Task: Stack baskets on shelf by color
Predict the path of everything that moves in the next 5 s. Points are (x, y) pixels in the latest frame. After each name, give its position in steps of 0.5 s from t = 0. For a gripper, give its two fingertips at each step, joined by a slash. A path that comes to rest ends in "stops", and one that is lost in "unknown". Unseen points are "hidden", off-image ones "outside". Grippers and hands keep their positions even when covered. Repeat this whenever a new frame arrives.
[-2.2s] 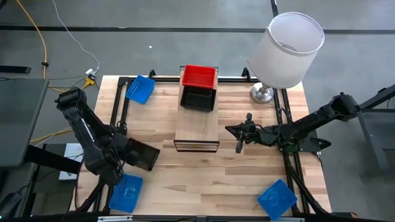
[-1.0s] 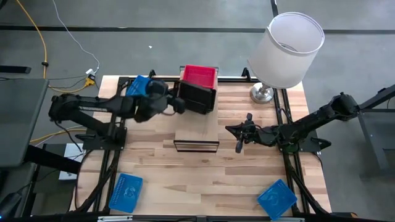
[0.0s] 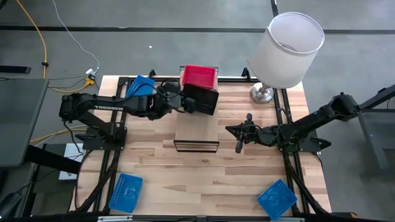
robot's left gripper: (187, 91)/(187, 91) (186, 90)/(189, 92) (190, 85)/(195, 89) (186, 88)/(192, 92) (180, 97)/(182, 100) (172, 121)/(172, 121) (164, 135)/(164, 135) stops
robot's right gripper: (225, 128)/(225, 128) (225, 128)/(225, 128) (225, 128)/(225, 128) (225, 128)/(225, 128) (225, 128)/(225, 128) (225, 127)/(225, 127) (224, 128)/(224, 128) (224, 146)/(224, 146) (252, 175)/(252, 175) (283, 186)/(283, 186) (284, 186)/(287, 183)

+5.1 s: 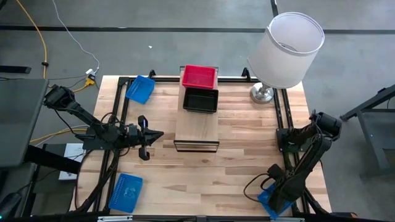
blue plastic basket: (276, 199) (275, 201) (267, 201) (229, 182) (200, 131) (198, 130) (194, 129) (189, 121) stops
robot's left gripper: (163, 133)/(163, 133) (163, 133)/(163, 133) (163, 133)/(163, 133) (163, 133)/(163, 133) (163, 133)/(163, 133) (163, 133)/(163, 133) (163, 133)/(163, 133) (163, 133)/(163, 133) (163, 129)/(163, 130) (164, 139)/(164, 139) (166, 153)/(166, 157)
robot's right gripper: (284, 184)/(289, 180) (279, 188)/(285, 184) (280, 192)/(280, 192) (232, 160)/(232, 160) (213, 121)/(213, 121) (210, 122)/(210, 122) (208, 123)/(211, 122) (211, 122)/(216, 118) (237, 129)/(242, 124) (240, 142)/(243, 137) (230, 142)/(232, 138)

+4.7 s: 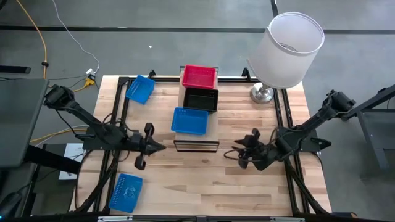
blue plastic basket: (126, 192) (126, 192) (125, 192) (123, 192) (128, 196) (130, 195) (130, 195) (135, 191) (153, 161) (178, 115) (183, 115)
robot's left gripper: (165, 147)/(165, 147) (155, 159)/(154, 164) (135, 170)/(133, 175) (131, 172)/(129, 177) (131, 172)/(129, 176) (132, 176)/(131, 180) (133, 175)/(132, 179) (133, 179)/(133, 180) (155, 153)/(155, 153) (164, 107)/(164, 107) (167, 110)/(168, 110)

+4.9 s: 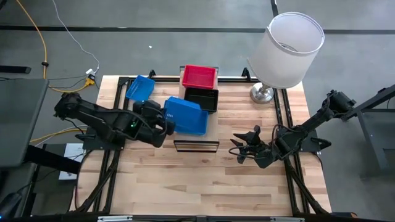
blue plastic basket: (189, 121) (189, 121) (193, 123) (194, 124) (196, 125) stops
blue plastic basket: (181, 114) (190, 119) (194, 122) (195, 123) (196, 123) (196, 125) stops
robot's left gripper: (166, 108)/(166, 108) (174, 113)/(175, 113) (178, 117)/(179, 117) (177, 117)/(180, 119) (179, 117)/(184, 121) (179, 120)/(182, 124) (194, 120)/(195, 123) (205, 124)/(205, 124) (203, 119)/(203, 119) (201, 111)/(201, 111) (185, 111)/(185, 111)

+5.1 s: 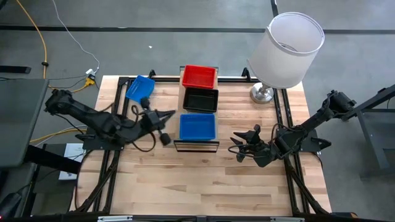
blue plastic basket: (140, 89) (140, 89) (140, 89) (140, 89) (141, 88) (142, 87) (148, 89) (161, 96) (173, 102) (193, 122) (195, 126)
robot's left gripper: (178, 110)/(178, 110) (152, 104)/(152, 104) (135, 100)/(136, 101) (137, 100)/(137, 104) (135, 97)/(134, 101) (141, 94)/(140, 98) (142, 101)/(142, 101) (144, 98)/(144, 98) (161, 107)/(161, 107) (183, 130)/(182, 130) (184, 128)/(184, 128)

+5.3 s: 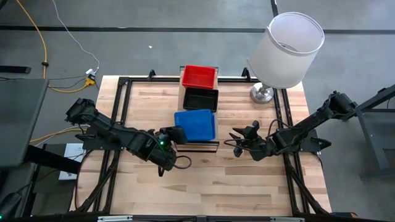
robot's left gripper: (179, 126)/(179, 126) (179, 128)/(179, 128) (181, 129)/(177, 129) (181, 125)/(177, 127) (169, 120)/(169, 120) (169, 123)/(169, 123) (166, 116)/(166, 116) (170, 121)/(170, 121) (170, 123)/(170, 123) (170, 121)/(170, 121) (164, 120)/(164, 120)
robot's right gripper: (229, 133)/(232, 129) (229, 133)/(232, 129) (229, 133)/(232, 129) (229, 133)/(232, 129) (229, 133)/(232, 129) (229, 133)/(232, 129) (230, 133)/(233, 129) (243, 130)/(245, 125) (238, 127)/(238, 124) (238, 115)/(238, 115) (247, 117)/(247, 117)

